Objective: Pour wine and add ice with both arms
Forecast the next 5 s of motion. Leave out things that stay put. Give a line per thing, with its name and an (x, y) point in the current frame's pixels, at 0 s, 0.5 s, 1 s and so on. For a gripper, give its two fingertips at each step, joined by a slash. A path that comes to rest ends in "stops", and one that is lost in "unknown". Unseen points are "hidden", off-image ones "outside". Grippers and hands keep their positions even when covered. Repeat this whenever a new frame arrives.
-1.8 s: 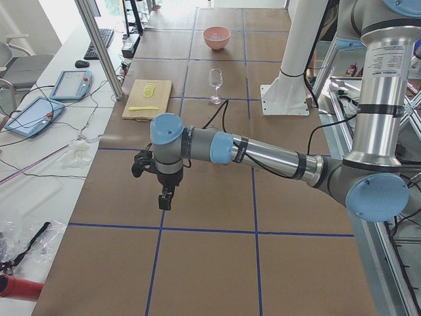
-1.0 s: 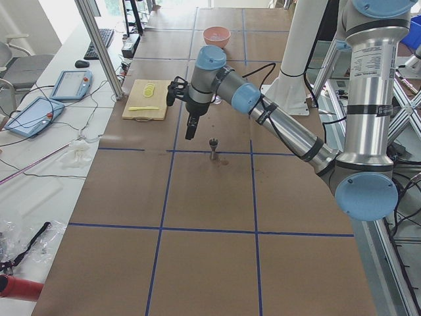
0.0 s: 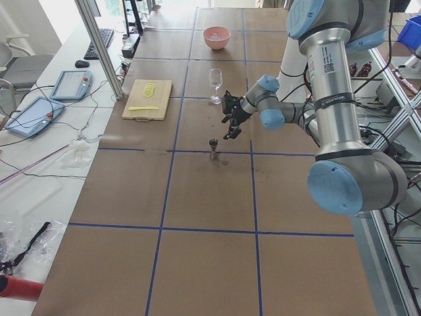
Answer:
steel jigger: (213, 149) (213, 149) (213, 149) (213, 149) (213, 149) (213, 149) (213, 149) (213, 149) (213, 149) (212, 144) (211, 129)
robot's left gripper: (225, 139)/(223, 124) (230, 146)/(228, 132) (222, 153)/(220, 140) (218, 156)/(216, 143) (214, 159)/(211, 146) (209, 158)/(207, 147) (209, 158)/(207, 149) (210, 158)/(208, 149) (209, 158)/(208, 151) (208, 152)/(208, 149) (207, 141)/(206, 138)

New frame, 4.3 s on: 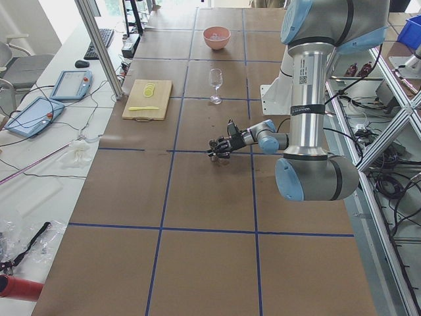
steel jigger: (213, 149) (212, 135) (210, 121) (208, 107) (207, 92) (208, 78) (210, 72) stops
robot's left gripper: (209, 155)/(208, 152) (208, 147)/(207, 144) (205, 130)/(204, 127) (202, 110)/(202, 107) (201, 97)/(201, 94) (202, 83)/(202, 81) (207, 73)/(208, 71) stops
robot's right gripper: (204, 4)/outside (204, 4)/outside (204, 4)/(205, 1) (206, 10)/(207, 6) (211, 19)/(212, 14) (214, 26)/(215, 21) (214, 29)/(216, 23) stops

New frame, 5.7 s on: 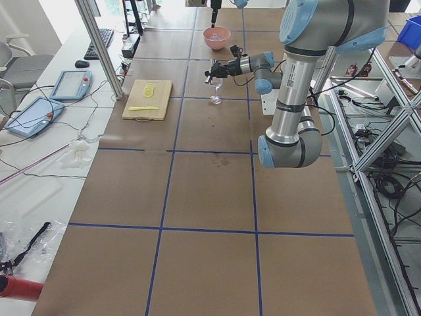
steel jigger: (212, 72) (212, 73) (211, 73) (212, 72) (212, 71) (212, 70) (213, 71) (213, 72) (213, 73) (213, 89) (212, 101)
robot's left gripper: (205, 75)/(207, 76) (205, 76)/(206, 78) (205, 75)/(206, 78) (205, 73)/(206, 76) (206, 71)/(207, 74) (206, 70)/(207, 74) (207, 70)/(208, 73) (207, 68)/(208, 71) (207, 73)/(208, 75) (206, 91)/(207, 93) (205, 102)/(206, 104)

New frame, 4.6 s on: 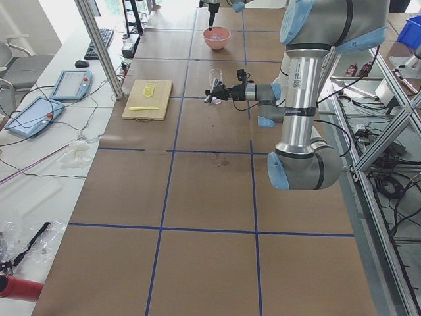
steel jigger: (212, 92) (212, 102) (212, 103) (212, 104) (212, 105) (214, 112) (216, 121) (218, 129) (226, 119) (230, 116) (228, 123)
robot's left gripper: (206, 93)/(206, 94) (205, 103)/(206, 104) (205, 104)/(206, 105) (205, 104)/(206, 105) (205, 105)/(206, 106) (205, 112)/(206, 113) (205, 121)/(206, 121) (210, 131)/(211, 130) (220, 120)/(221, 117) (225, 117)/(226, 113) (222, 126)/(223, 122)
robot's right gripper: (211, 32)/(213, 27) (213, 38)/(214, 32) (215, 39)/(216, 34) (216, 40)/(216, 36) (216, 38)/(216, 37) (217, 34)/(217, 33) (217, 32)/(217, 30) stops

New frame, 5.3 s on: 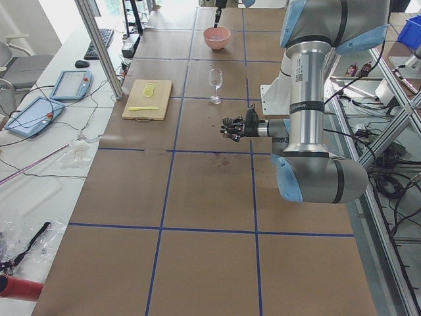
steel jigger: (227, 127) (226, 133) (224, 139) (223, 145) (223, 145) (223, 145) (223, 145) (223, 146) stops
robot's left gripper: (220, 131)/(221, 128) (219, 135)/(220, 132) (219, 140)/(220, 137) (218, 150)/(219, 147) (218, 151)/(219, 147) (218, 150)/(219, 147) (219, 150)/(219, 147) (219, 150)/(219, 147) (219, 151)/(220, 147) (218, 152)/(219, 147) (218, 155)/(220, 145)
robot's right gripper: (216, 29)/(216, 28) (217, 27)/(217, 26) (216, 24)/(217, 23) (216, 24)/(216, 23) (216, 23)/(216, 23) (215, 22)/(215, 21) (211, 21)/(212, 21) (210, 21)/(210, 22) (212, 25)/(212, 25) (214, 28)/(214, 28) (215, 31)/(215, 32)

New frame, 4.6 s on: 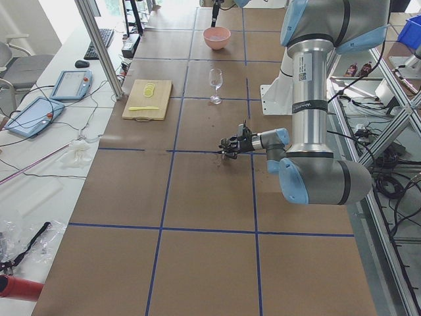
robot's left gripper: (218, 152)/(219, 147) (218, 156)/(220, 144) (221, 156)/(225, 143) (229, 156)/(233, 142) (241, 163)/(245, 150) (253, 159)/(257, 144) (260, 152)/(263, 138) (260, 152)/(263, 138) (260, 152)/(263, 138) (258, 151)/(261, 137) (235, 148)/(242, 135)
robot's right gripper: (214, 28)/(214, 29) (215, 32)/(215, 32) (216, 36)/(216, 37) (216, 41)/(215, 42) (218, 49)/(218, 50) (225, 61)/(225, 61) (223, 67)/(222, 66) (219, 69)/(219, 68) (218, 69)/(217, 69) (217, 67)/(217, 66) (212, 57)/(213, 55)

